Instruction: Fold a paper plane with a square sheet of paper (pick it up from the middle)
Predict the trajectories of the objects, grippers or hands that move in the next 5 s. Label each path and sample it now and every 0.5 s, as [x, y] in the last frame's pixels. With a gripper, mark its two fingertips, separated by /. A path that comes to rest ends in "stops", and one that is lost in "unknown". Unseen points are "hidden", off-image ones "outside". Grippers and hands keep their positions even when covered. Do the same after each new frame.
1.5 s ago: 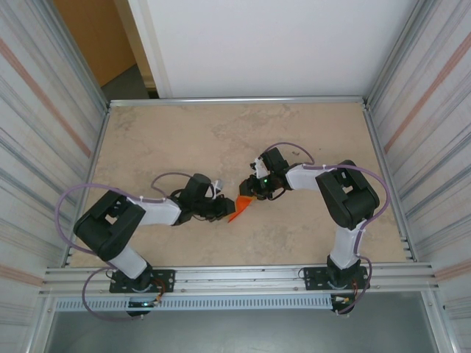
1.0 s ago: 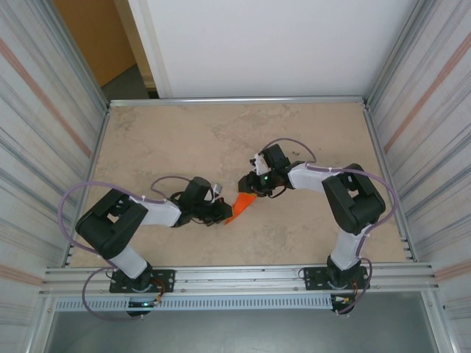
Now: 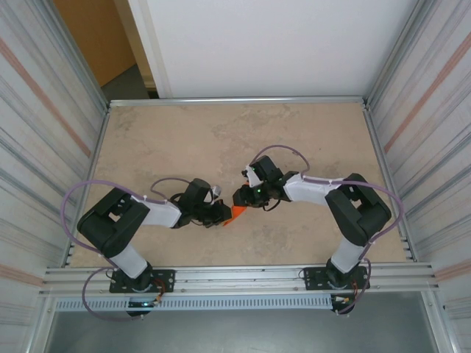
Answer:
robot's left gripper: [233, 217]/[233, 217] [233, 217]/[233, 217] [233, 217]/[234, 217] [224, 213]/[227, 212] [239, 213]/[239, 213] [238, 213]/[238, 213] [236, 215]/[236, 215] [233, 219]/[233, 219] [235, 220]/[235, 220] [233, 219]/[233, 219] [228, 217]/[230, 217]

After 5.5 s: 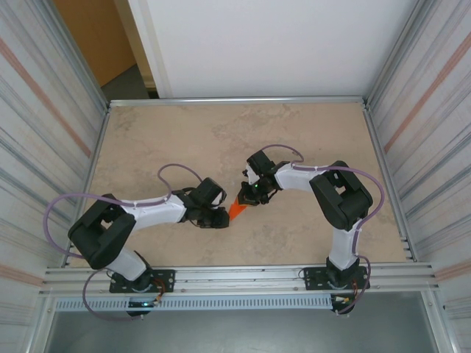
robot's left gripper: [224, 225]/[227, 225] [225, 224]/[226, 224] [225, 224]/[226, 224] [225, 224]/[226, 224] [223, 218]/[225, 218] [233, 220]/[233, 220] [232, 219]/[232, 219] [229, 222]/[229, 222] [221, 226]/[221, 226] [231, 216]/[231, 216] [230, 217]/[231, 217]

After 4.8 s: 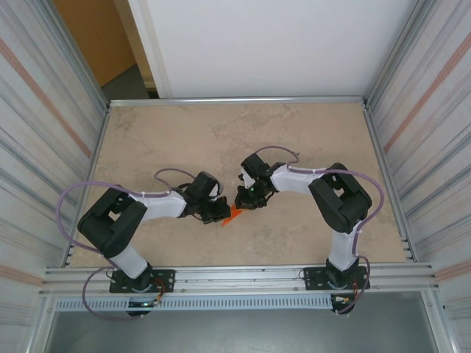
robot's left gripper: [230, 216]/[230, 216] [231, 217]/[231, 217] [231, 216]/[231, 216] [241, 204]/[241, 204] [243, 211]/[243, 211] [243, 211]/[243, 211] [243, 211]/[243, 211] [243, 212]/[243, 212] [237, 191]/[244, 189] [187, 204]/[204, 197] [178, 208]/[199, 201]
robot's right gripper: [238, 208]/[239, 208] [250, 192]/[252, 193] [255, 196]/[256, 196] [254, 196]/[255, 197] [252, 196]/[253, 196] [246, 198]/[246, 198] [249, 202]/[249, 202] [274, 189]/[275, 189] [268, 183]/[281, 187] [240, 196]/[259, 200] [242, 199]/[260, 204]

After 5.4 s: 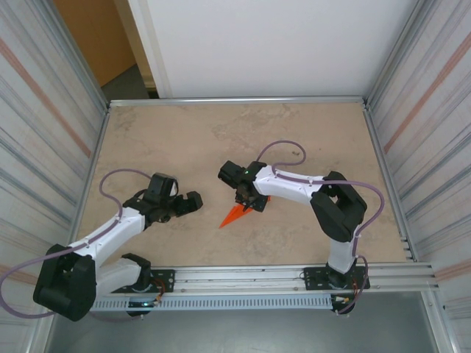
orange paper plane: [247, 205] [247, 206] [244, 204] [240, 205] [236, 205] [235, 206] [235, 206] [235, 197] [234, 199] [234, 203] [234, 203]
robot's left gripper: [178, 210]/[199, 203] [178, 210]/[199, 203] [178, 210]/[199, 202] [187, 202]/[203, 195] [209, 213]/[218, 209] [220, 208]/[227, 206] [227, 203]/[228, 202] [219, 198]/[219, 198] [215, 205]/[216, 204] [216, 209]/[217, 208] [214, 209]/[218, 208]
robot's right gripper: [247, 200]/[258, 204] [250, 205]/[257, 207] [254, 197]/[254, 197] [235, 187]/[235, 187] [241, 200]/[241, 200] [241, 199]/[241, 199] [241, 199]/[241, 199] [249, 188]/[249, 188] [250, 194]/[250, 194] [248, 197]/[249, 197] [248, 197]/[249, 197]

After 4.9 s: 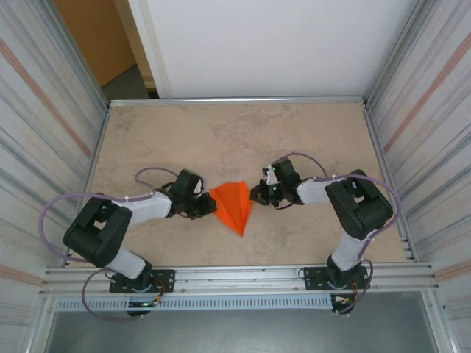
robot's left gripper: [214, 210]/[216, 209] [221, 216]/[227, 214] [227, 220]/[231, 219] [228, 219]/[231, 218] [230, 218]/[235, 217] [231, 219]/[239, 216] [230, 220]/[240, 216] [230, 220]/[242, 216] [229, 221]/[237, 219] [231, 220]/[237, 218] [233, 219]/[237, 218]
robot's right gripper: [249, 197]/[249, 197] [246, 199]/[246, 199] [246, 199]/[246, 199] [246, 199]/[246, 199] [245, 198]/[245, 198] [240, 197]/[240, 197] [239, 198]/[239, 198] [239, 199]/[239, 199] [241, 199]/[241, 199] [238, 198]/[238, 198] [237, 198]/[239, 199]

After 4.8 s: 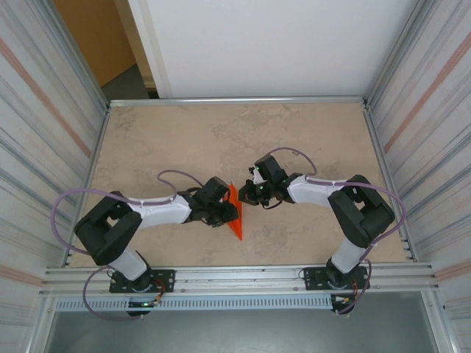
orange paper plane: [233, 208] [233, 206] [232, 183] [232, 170] [231, 169] stops
robot's left gripper: [232, 220]/[237, 218] [234, 217]/[235, 217] [228, 192]/[228, 191] [230, 175]/[230, 175] [227, 176]/[233, 176] [225, 178]/[233, 178] [221, 178]/[233, 178] [224, 176]/[235, 175] [216, 160]/[232, 158] [146, 173]/[171, 163] [126, 181]/[152, 173]
robot's right gripper: [238, 199]/[238, 199] [241, 189]/[251, 192] [272, 176]/[288, 182] [279, 178]/[296, 184] [281, 178]/[297, 184] [280, 179]/[296, 185] [279, 180]/[296, 186] [280, 179]/[296, 186] [289, 169]/[309, 176] [330, 152]/[356, 164] [335, 168]/[360, 177]

